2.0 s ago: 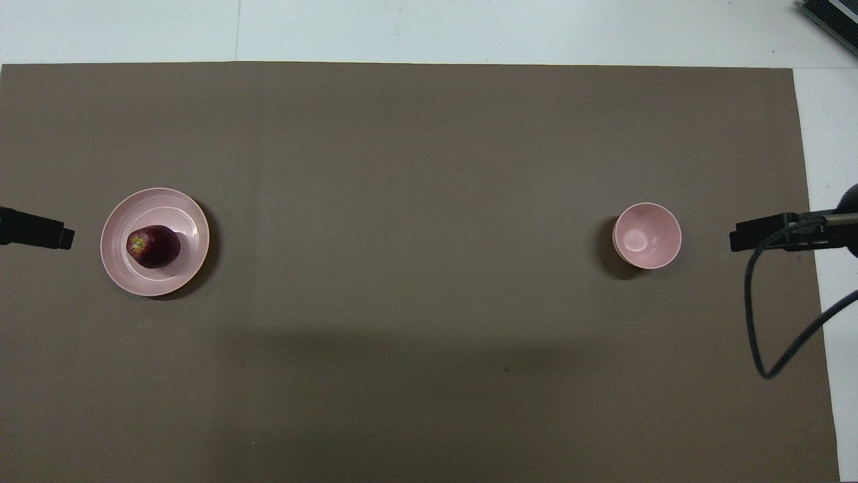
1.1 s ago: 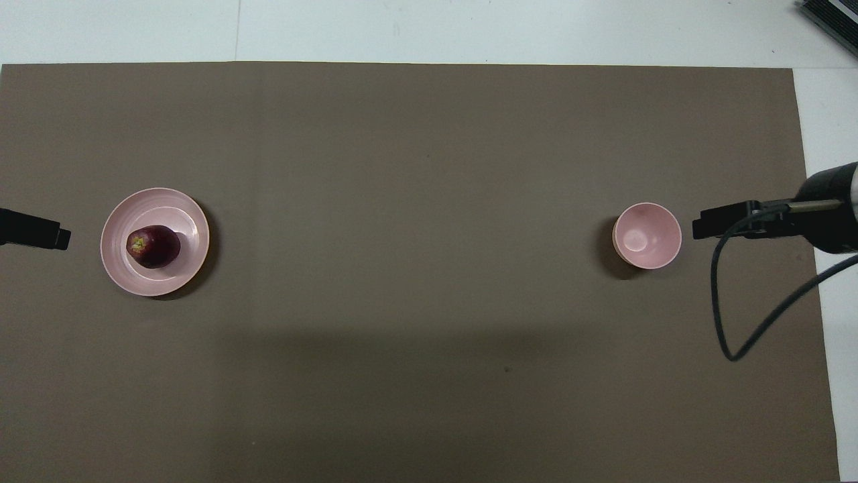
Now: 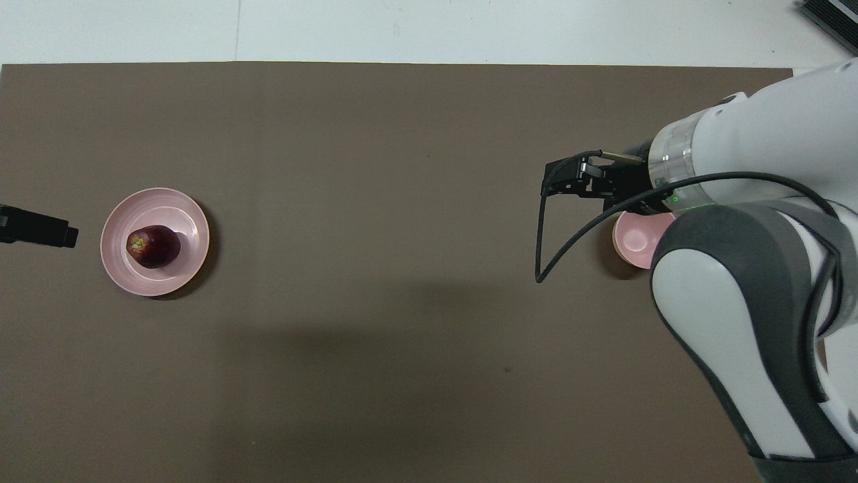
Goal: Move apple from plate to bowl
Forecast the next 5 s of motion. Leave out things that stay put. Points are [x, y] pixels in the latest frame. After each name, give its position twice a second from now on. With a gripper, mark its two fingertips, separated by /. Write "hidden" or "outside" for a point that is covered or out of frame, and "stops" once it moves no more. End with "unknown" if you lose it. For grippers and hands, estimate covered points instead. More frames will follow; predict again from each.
dark red apple: [153, 246] [153, 246] [153, 246] [146, 246] [143, 244] [147, 229] [246, 215] [336, 202] [385, 210] [404, 211] [416, 211]
robot's left gripper: [68, 237]/outside [125, 224]/[61, 217] [150, 232]/[97, 229] [162, 240]/[113, 238] [160, 241]/[123, 240] [157, 224]/[118, 222] [264, 208]/[233, 212] [355, 191]/[326, 198] [406, 204]/[376, 211] [420, 196]/[390, 203] [431, 197]/[400, 204]
robot's right gripper: [603, 204]/[546, 189] [560, 218]/[508, 188] [499, 229]/[457, 181] [478, 235]/[444, 180] [477, 235]/[443, 180] [473, 236]/[440, 179] [440, 227]/[421, 161] [421, 225]/[409, 159] [413, 229]/[402, 165] [415, 237]/[403, 176] [414, 238]/[401, 181]

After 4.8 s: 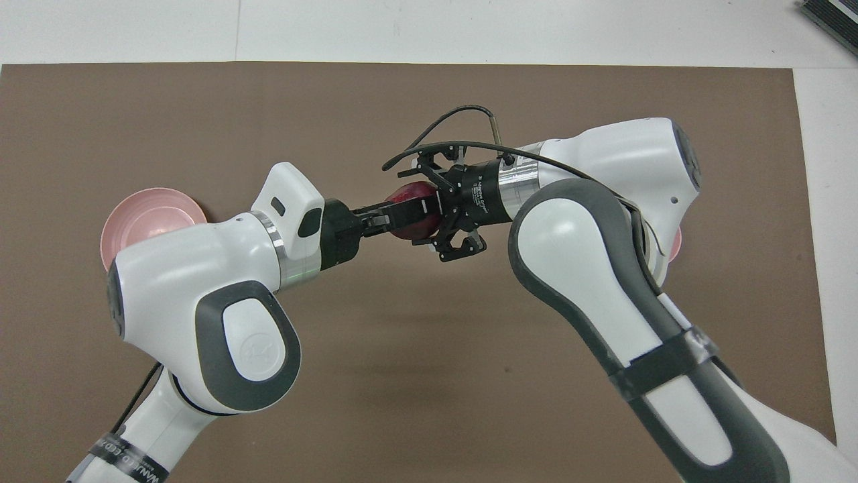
dark red apple: [414, 211] [418, 211] [449, 215] [518, 211] [600, 226] [643, 242] [652, 246] [648, 242] [643, 240] stops
robot's left gripper: [431, 199]/[400, 206] [433, 198]/[402, 205] [458, 202]/[427, 209] [440, 189]/[403, 200] [432, 187]/[390, 197] [390, 196]/[342, 198] [337, 207]/[286, 204] [288, 207]/[233, 200] [189, 199]/[122, 193] [124, 210]/[45, 205] [125, 232]/[44, 226]
robot's right gripper: [415, 239]/[402, 178] [414, 236]/[402, 188] [441, 240]/[425, 193] [526, 226]/[509, 183] [611, 242]/[580, 218] [662, 241]/[626, 234] [666, 242]/[630, 236] [674, 242]/[630, 234] [683, 224]/[635, 215] [741, 199]/[676, 197] [856, 240]/[771, 234]

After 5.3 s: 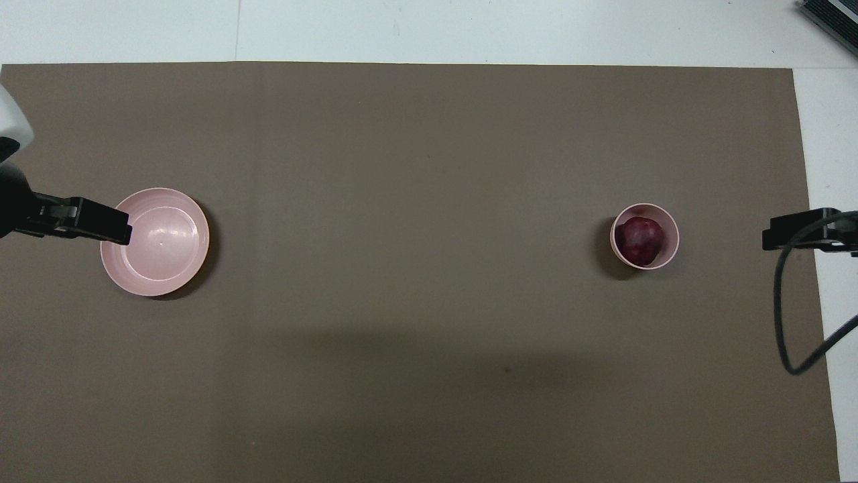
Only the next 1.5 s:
robot's left gripper: [122, 234]/[42, 227] [105, 237]/[21, 227] [98, 236]/[13, 227] [96, 235]/[12, 228]

